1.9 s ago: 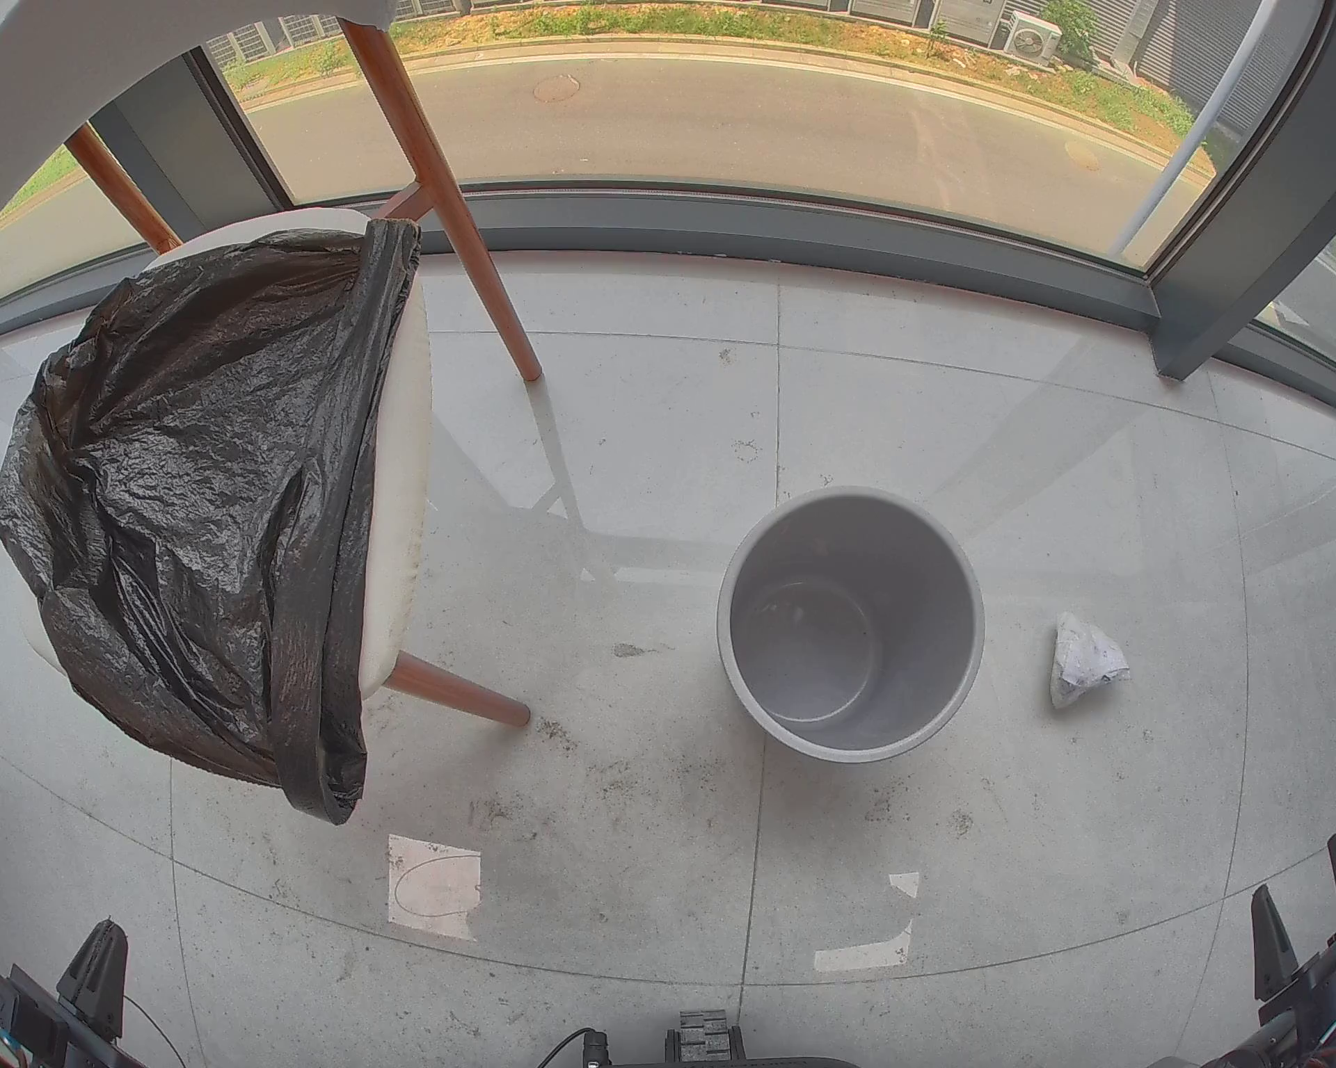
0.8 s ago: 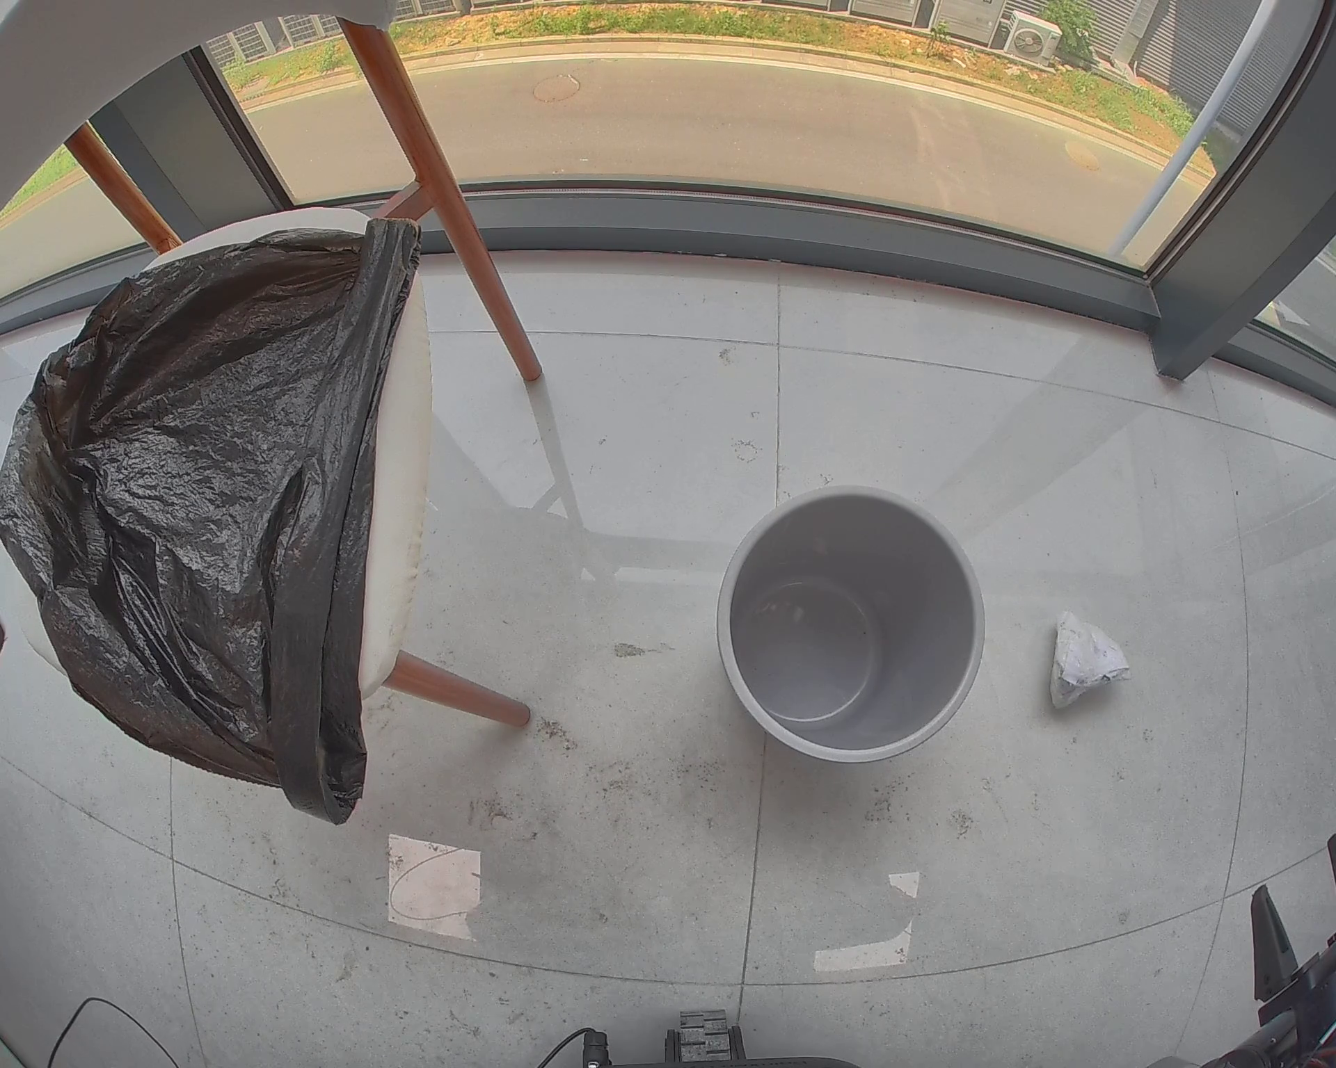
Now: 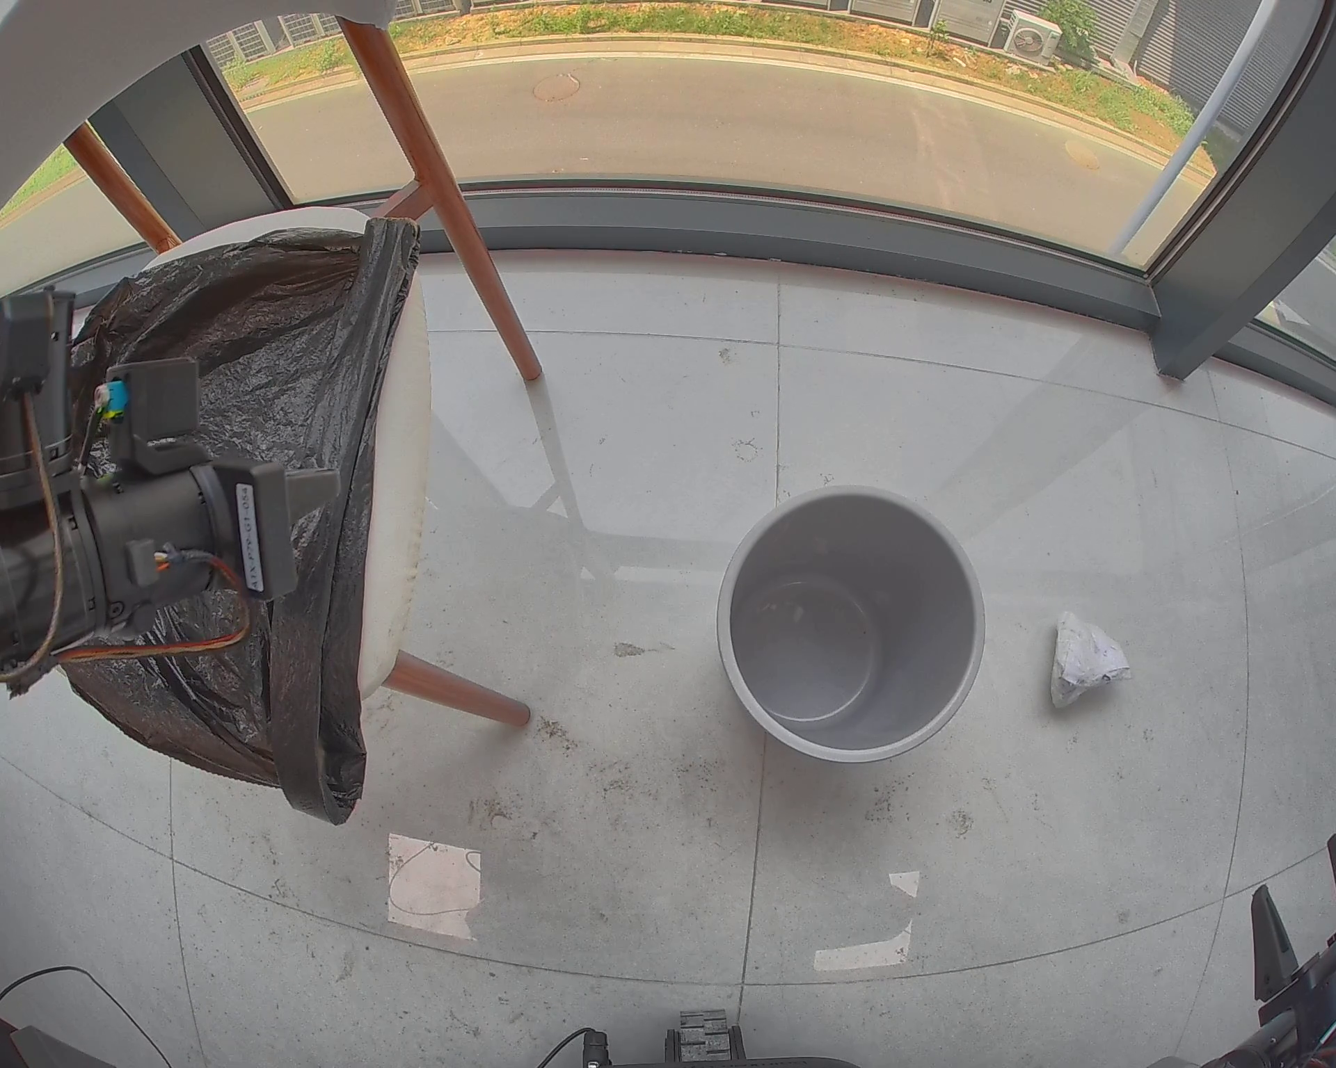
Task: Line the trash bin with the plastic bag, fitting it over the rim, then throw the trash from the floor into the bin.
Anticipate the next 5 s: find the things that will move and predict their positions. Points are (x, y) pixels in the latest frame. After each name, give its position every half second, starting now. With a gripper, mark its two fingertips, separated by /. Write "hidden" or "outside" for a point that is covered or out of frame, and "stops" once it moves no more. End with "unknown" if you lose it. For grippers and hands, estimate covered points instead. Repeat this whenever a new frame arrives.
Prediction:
black plastic trash bag: (213, 507) (213, 507) (213, 507) (218, 515) (224, 524) (230, 534) (227, 534) (246, 517) (301, 480) (380, 491) (509, 516)
robot's left gripper: (329, 484)/(336, 485) (310, 468)/(399, 478) (295, 472)/(427, 485) (354, 520)/(370, 523) (341, 516)/(351, 518) (263, 518)/(271, 517) (238, 484)/(243, 480) (266, 397)/(271, 392) (341, 368)/(343, 363) (378, 372)/(375, 364) (527, 400)/(525, 390)

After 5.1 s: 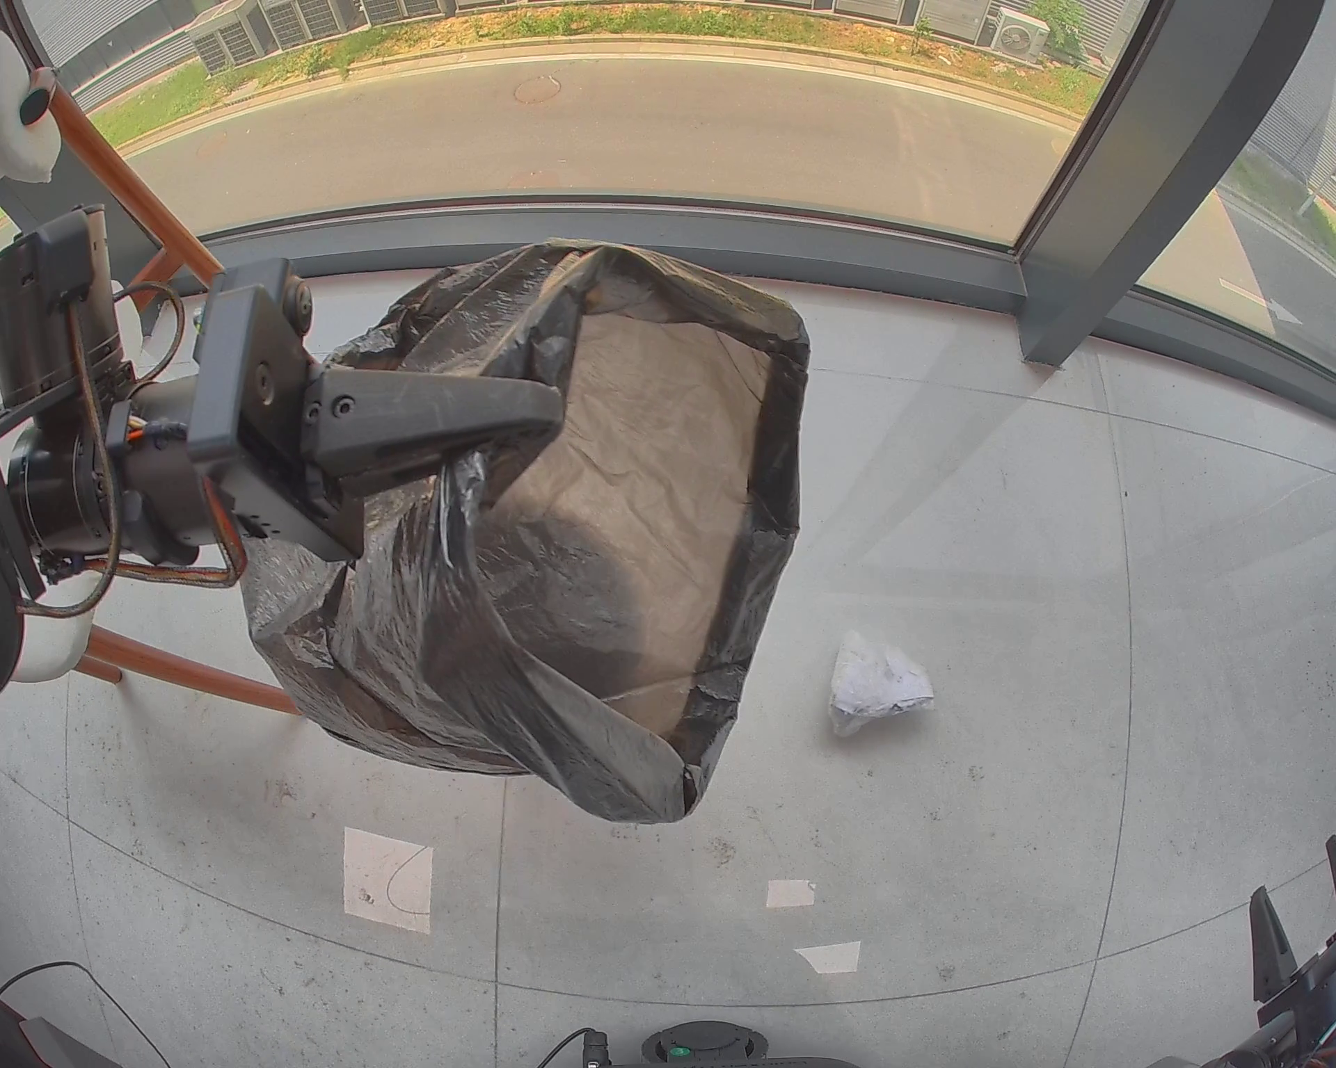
black plastic trash bag: (537, 522) (599, 587) (552, 581) (507, 548) (528, 578) (543, 609) (535, 627) (546, 637) (584, 611) (615, 587) (627, 589)
robot's left gripper: (552, 412)/(551, 402) (573, 505)/(572, 498) (552, 488)/(549, 480) (535, 454)/(531, 445) (542, 481)/(538, 472) (569, 518)/(564, 509) (582, 542)/(577, 533) (576, 529)/(570, 520) (478, 502)/(472, 497) (437, 514)/(433, 509) (448, 506)/(445, 501)
robot's right gripper: (1259, 890)/(1328, 844) (1284, 868)/outside (1256, 763)/(1266, 747) (981, 664)/(1022, 675) (814, 697)/(863, 699) (758, 685)/(806, 690) (685, 651)/(730, 664) (720, 693)/(722, 694) (784, 663)/(786, 664) (759, 609)/(761, 612) (761, 612)/(763, 614)

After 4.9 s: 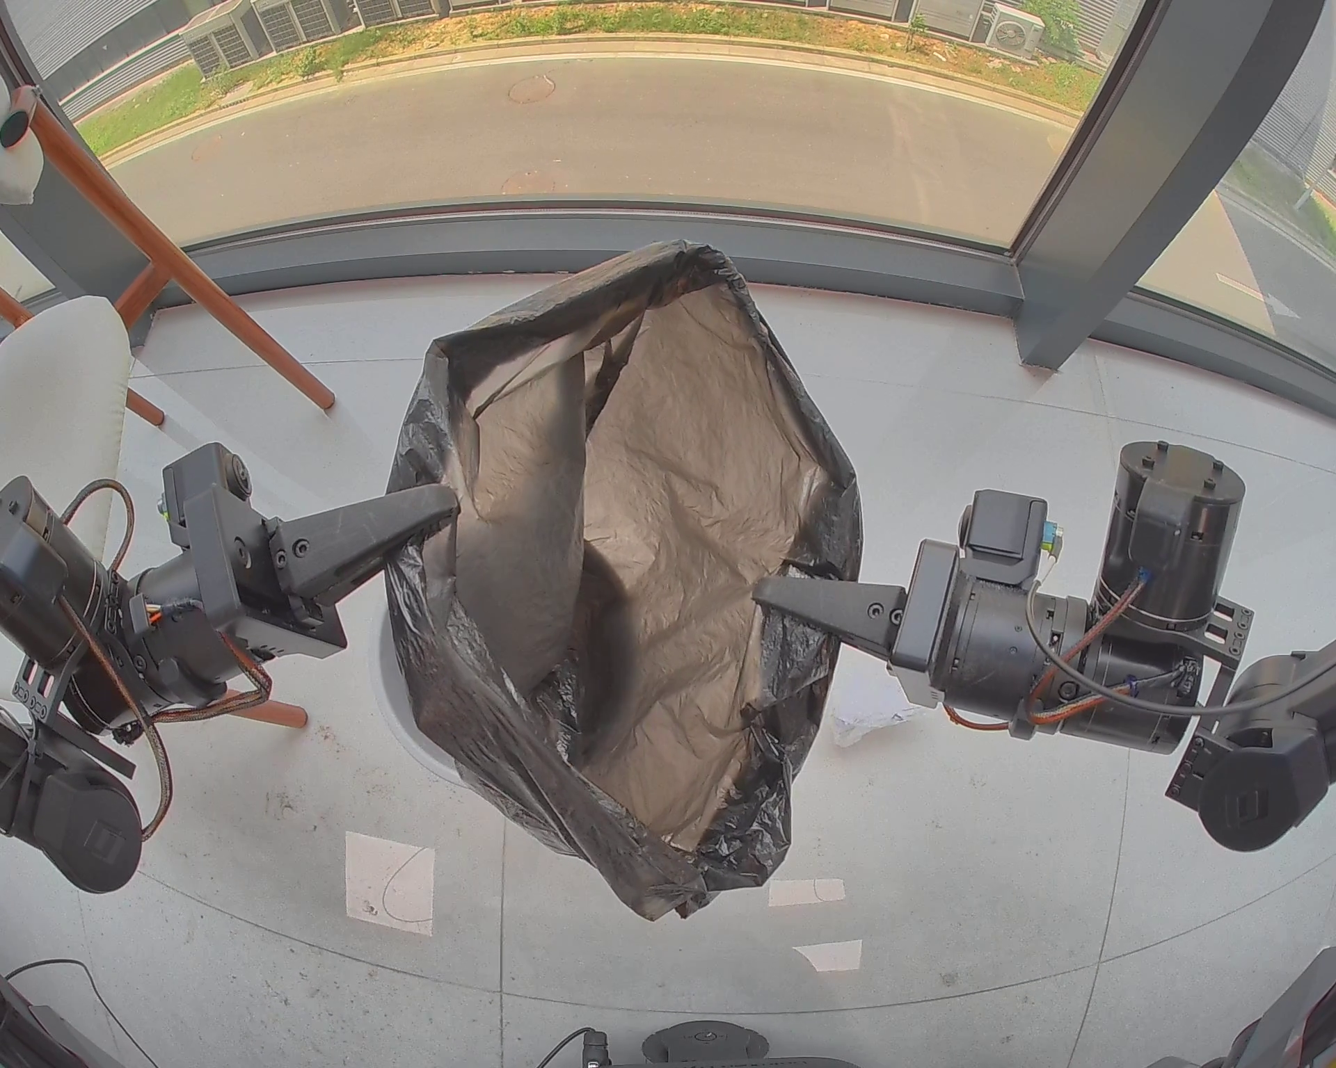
black plastic trash bag: (622, 574) (645, 651) (656, 752) (656, 756) (650, 695) (647, 638) (653, 631) (653, 645) (650, 654) (641, 652) (632, 658)
robot's left gripper: (448, 500)/(445, 494) (452, 639)/(447, 635) (436, 805)/(430, 805) (452, 919)/(447, 918) (476, 716)/(474, 711) (458, 584)/(456, 578) (505, 605)/(504, 602) (493, 607)/(493, 603) (485, 606)/(486, 602) (488, 603)/(490, 600) (485, 633)/(488, 631)
robot's right gripper: (756, 599)/(759, 602) (803, 675)/(805, 677) (857, 781)/(859, 782) (866, 856)/(868, 856) (793, 741)/(797, 743) (818, 619)/(821, 621) (783, 593)/(786, 595) (805, 618)/(809, 619) (801, 633)/(804, 633) (777, 635)/(795, 639) (777, 638)/(849, 653)

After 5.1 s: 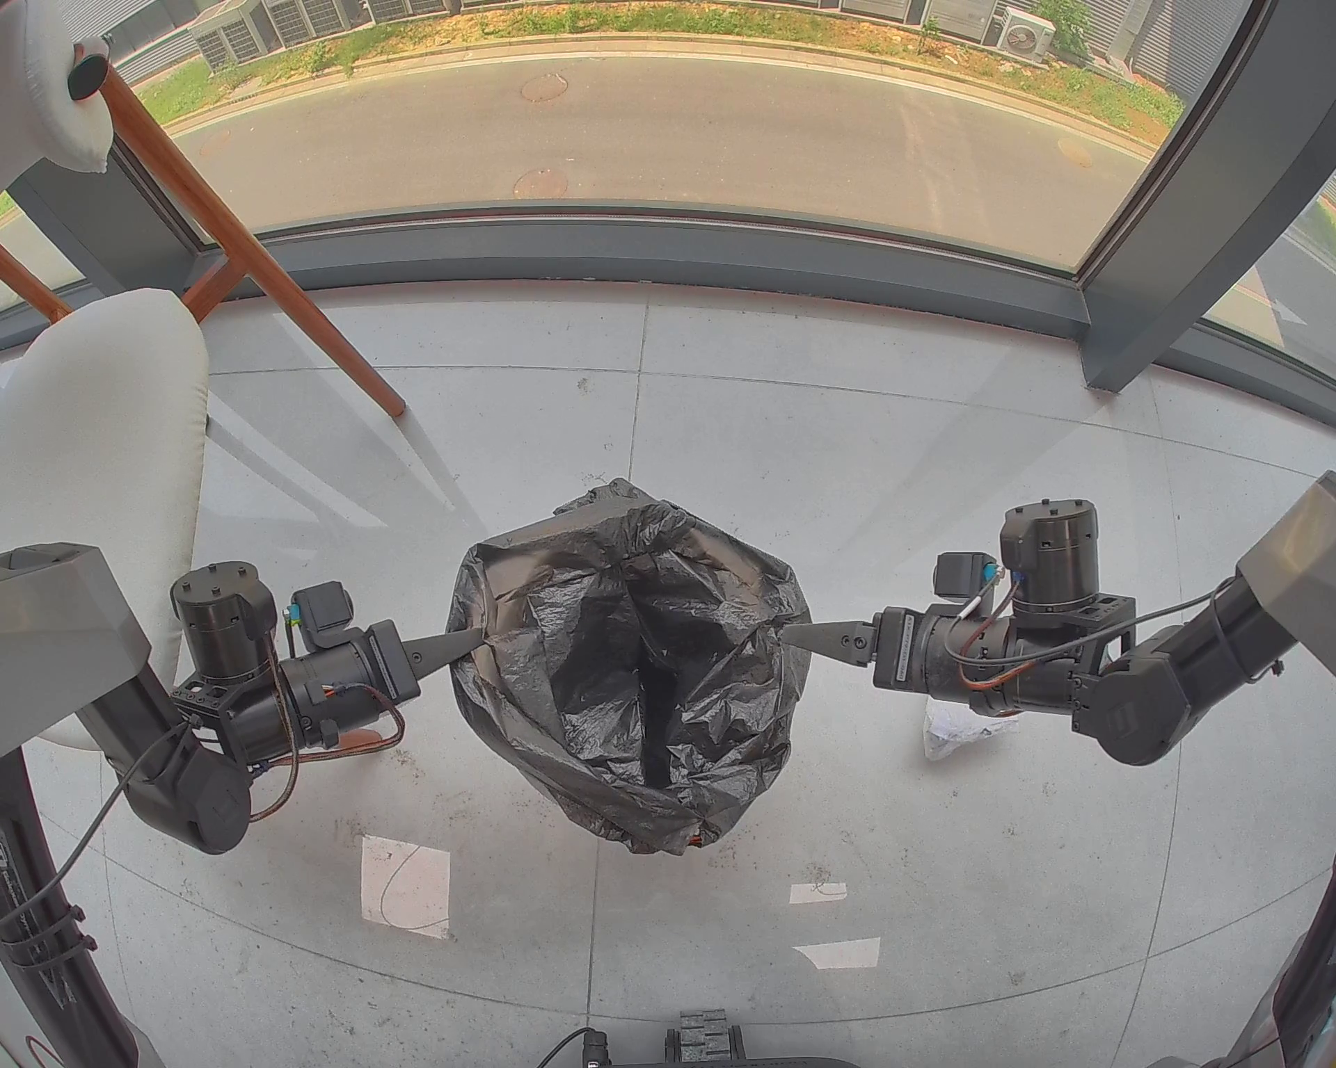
robot's left gripper: (479, 638)/(482, 636) (443, 648)/(448, 647) (409, 679)/(467, 670) (445, 730)/(527, 727) (495, 709)/(516, 708) (438, 747)/(442, 747) (413, 741)/(445, 743) (422, 600)/(508, 599) (499, 540)/(586, 565) (539, 536)/(544, 537) (491, 523)/(496, 524)
robot's right gripper: (785, 640)/(858, 655) (815, 647)/(889, 661) (825, 666)/(898, 678) (835, 679)/(908, 689) (836, 677)/(909, 688) (838, 679)/(910, 689) (835, 683)/(908, 693) (843, 697)/(916, 706) (847, 690)/(920, 699) stops

